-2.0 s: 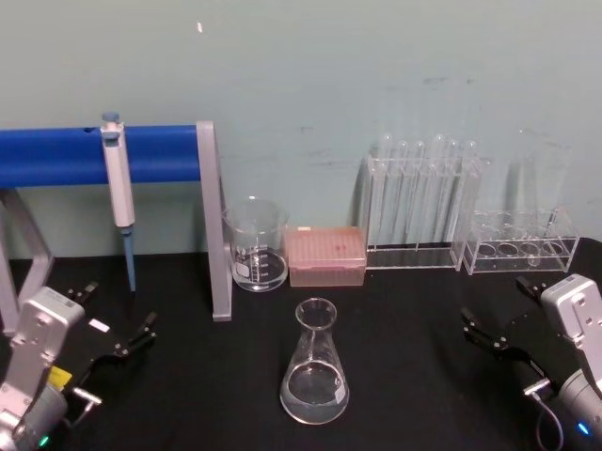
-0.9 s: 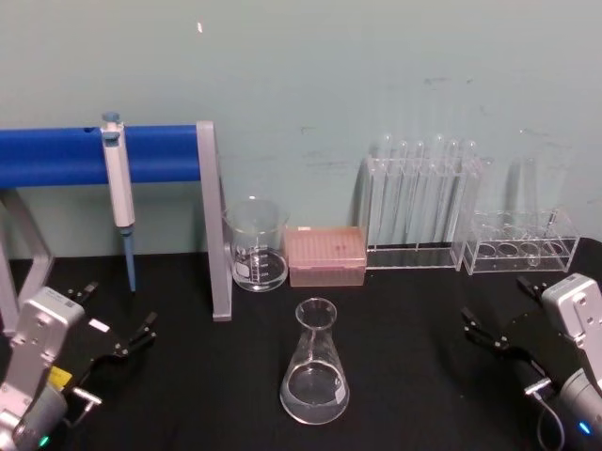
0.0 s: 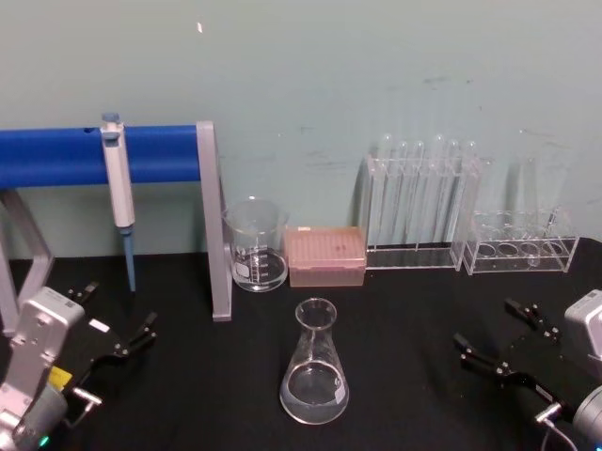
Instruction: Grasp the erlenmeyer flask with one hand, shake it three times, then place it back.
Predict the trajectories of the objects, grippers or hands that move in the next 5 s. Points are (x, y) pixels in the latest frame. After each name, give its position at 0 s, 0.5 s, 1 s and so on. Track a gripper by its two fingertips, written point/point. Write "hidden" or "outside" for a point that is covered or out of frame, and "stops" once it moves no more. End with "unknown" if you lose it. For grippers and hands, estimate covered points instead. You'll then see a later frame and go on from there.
robot's right gripper: (464, 343)/(513, 309) (432, 360)/(475, 320) (397, 370)/(436, 325) (373, 370)/(410, 327) (351, 369)/(386, 326) (334, 365)/(368, 321) (320, 363)/(353, 317) (309, 357)/(341, 312) (302, 355)/(334, 310) (298, 351)/(330, 307) (297, 351)/(329, 307)

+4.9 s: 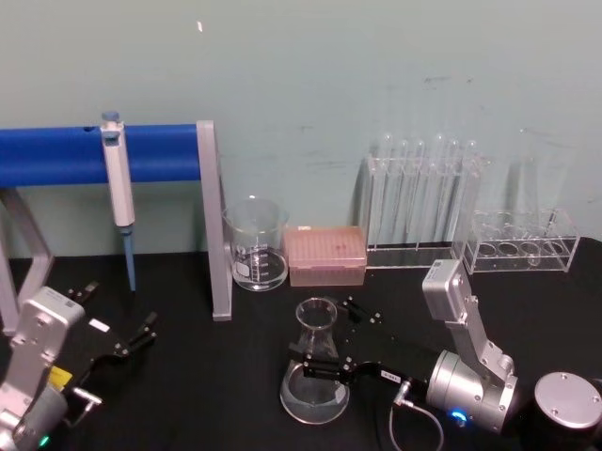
glass erlenmeyer flask: (315, 366) (315, 366) (315, 366) (316, 365) (316, 365) (316, 365) (306, 342) (320, 304) (335, 293) (334, 290) (293, 311)
robot's right gripper: (297, 351)/(329, 307) (297, 351)/(329, 306) (298, 348)/(327, 308) (304, 338)/(321, 317) (305, 338)/(320, 317) (305, 338)/(320, 317) (297, 317)/(313, 297) (318, 270)/(338, 251) (339, 254)/(361, 238) (337, 257)/(358, 240) (288, 279)/(308, 259)

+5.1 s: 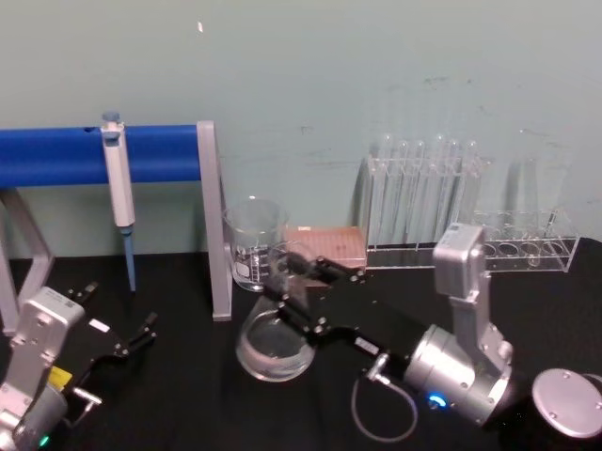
glass erlenmeyer flask: (278, 318) (252, 334) (274, 319) (337, 296) (405, 283) (422, 284) (360, 305) (298, 326) (262, 338) (324, 303) (419, 278)
robot's right gripper: (273, 287)/(293, 266) (232, 312)/(251, 287) (258, 292)/(277, 270) (365, 249)/(388, 234) (450, 241)/(476, 231) (427, 245)/(451, 233) (330, 267)/(351, 250) (261, 303)/(281, 281) (252, 308)/(272, 285) (317, 271)/(339, 253) (419, 245)/(444, 234)

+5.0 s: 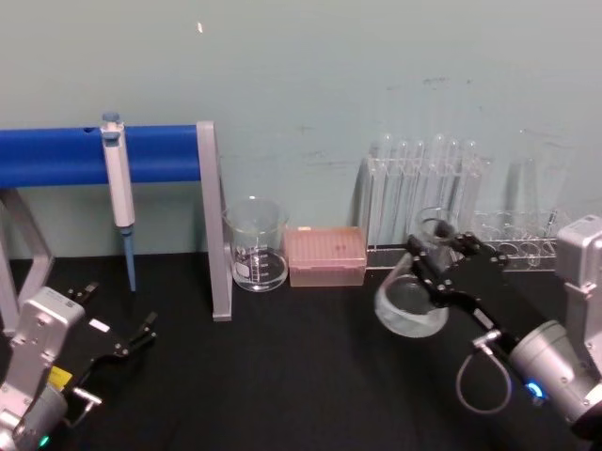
glass erlenmeyer flask: (419, 278) (438, 277) (407, 287) (342, 309) (312, 321) (306, 325) (306, 330) (309, 341) (307, 357) (304, 369) (303, 378)
robot's right gripper: (419, 245)/(444, 234) (444, 244)/(469, 234) (410, 253)/(435, 241) (333, 278)/(355, 260) (304, 290)/(325, 271) (299, 293)/(320, 273) (298, 300)/(318, 280) (299, 311)/(318, 291) (296, 329)/(314, 308) (292, 340)/(310, 320) (290, 349)/(307, 328)

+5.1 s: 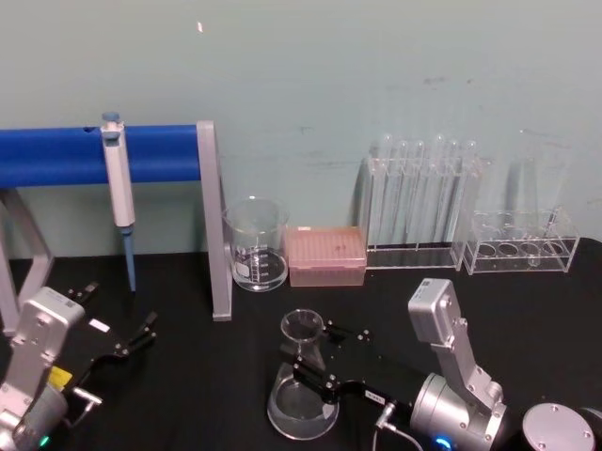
robot's right gripper: (289, 351)/(307, 331) (289, 355)/(306, 335) (289, 356)/(306, 335) (289, 357)/(307, 336) (281, 368)/(315, 327) (280, 369)/(317, 325) (280, 371)/(316, 325) (297, 379)/(334, 335) (339, 378)/(378, 337) (387, 338)/(434, 307) (414, 319)/(466, 297)

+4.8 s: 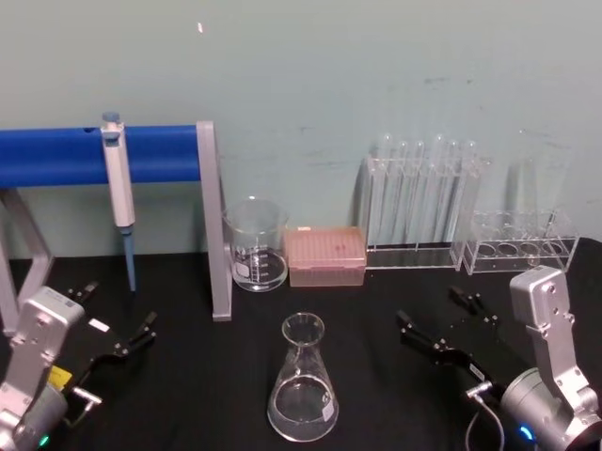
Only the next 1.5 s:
robot's right gripper: (406, 321)/(456, 297) (420, 322)/(472, 303) stops

